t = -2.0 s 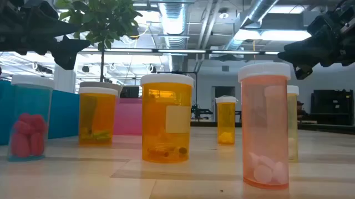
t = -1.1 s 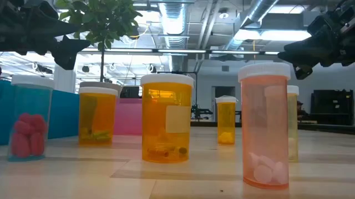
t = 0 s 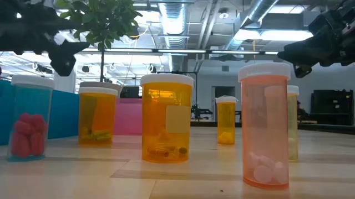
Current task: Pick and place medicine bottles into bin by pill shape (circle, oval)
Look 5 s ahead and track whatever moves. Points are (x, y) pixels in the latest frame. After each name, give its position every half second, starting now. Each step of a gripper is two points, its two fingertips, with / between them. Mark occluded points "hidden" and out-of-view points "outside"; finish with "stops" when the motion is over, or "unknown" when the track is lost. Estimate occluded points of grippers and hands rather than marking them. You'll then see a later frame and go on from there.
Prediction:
wide amber pill bottle: (97, 116) (97, 116) (97, 116) (97, 116) (97, 116) (97, 116) (97, 116) (97, 116) (97, 116) (101, 104) (75, 38)
robot's left gripper: (89, 45)/(79, 27) (95, 52)/(93, 34) (95, 53)/(94, 34) (94, 23)/(88, 3) outside (118, 53)/(96, 32) (119, 90)/(89, 81) (110, 108)/(72, 106) (118, 103)/(91, 102) (119, 92)/(99, 88) (106, 25)/(97, 11)
robot's right gripper: (285, 51)/(280, 56) (285, 47)/(280, 53) (284, 40)/(281, 50) (282, 40)/(279, 50) (282, 40)/(279, 51) (283, 39)/(279, 52) (284, 38)/(280, 52) stops

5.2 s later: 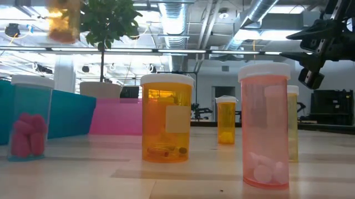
wide amber pill bottle: (64, 12) (42, 87) hidden hidden hidden hidden hidden hidden hidden hidden hidden
robot's left gripper: (73, 18)/(66, 5) (52, 76)/(46, 74) (48, 98)/(41, 99) (51, 99)/(42, 101) (50, 95)/(37, 93) (114, 28)/(112, 9) (200, 50)/(199, 38) (239, 67)/(235, 57) (239, 94)/(228, 94) (238, 102)/(231, 103) (236, 105)/(231, 105)

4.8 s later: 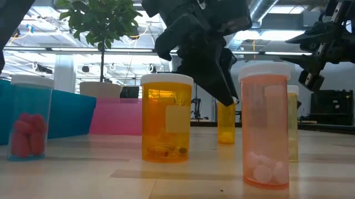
slim amber pill bottle: (226, 121) (225, 110) (206, 66) (151, 66) hidden hidden hidden hidden hidden hidden hidden
robot's left gripper: (237, 105)/(231, 105) (235, 104)/(232, 104) (209, 48)/(208, 45) (150, 67)/(151, 67) (145, 102)/(145, 104) (146, 108)/(147, 110) (148, 100)/(150, 102) (194, 31)/(196, 21) (261, 18)/outside (293, 98)/(301, 96) (289, 101)/(292, 100)

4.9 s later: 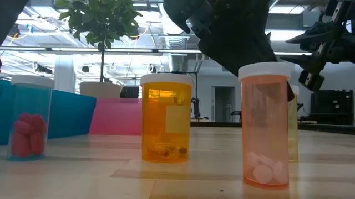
pale yellow pill bottle: (282, 124) (292, 96) hidden hidden hidden hidden hidden hidden hidden hidden hidden
robot's left gripper: (288, 102)/(290, 101) (292, 76)/(297, 71) (181, 33)/(182, 30) (154, 87)/(154, 88) (162, 105)/(164, 107) (159, 108)/(162, 110) (159, 96)/(165, 97) (188, 2)/outside outside (274, 42)/outside (262, 87)/(282, 78)

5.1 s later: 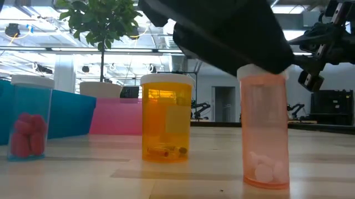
pink pill bottle: (264, 125) (275, 66) (248, 44) (165, 79) hidden hidden hidden hidden hidden hidden hidden
robot's left gripper: (268, 83)/(288, 69) (275, 83)/(284, 75) outside (124, 65)/(127, 63) (120, 96)/(124, 96) (119, 103)/(123, 104) (116, 103)/(122, 105) (121, 96)/(129, 96) (136, 40)/(142, 24) outside outside

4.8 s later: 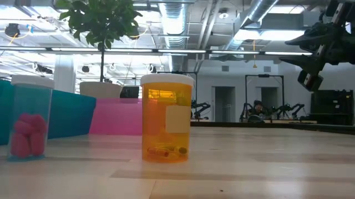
pale green pill bottle: hidden hidden hidden hidden hidden (84, 7) (118, 47) hidden hidden hidden hidden
robot's left gripper: outside outside outside outside outside outside (136, 35)/(139, 35) (137, 96)/(139, 98) (139, 108)/(142, 109) (139, 108)/(143, 109) (140, 89)/(147, 87)

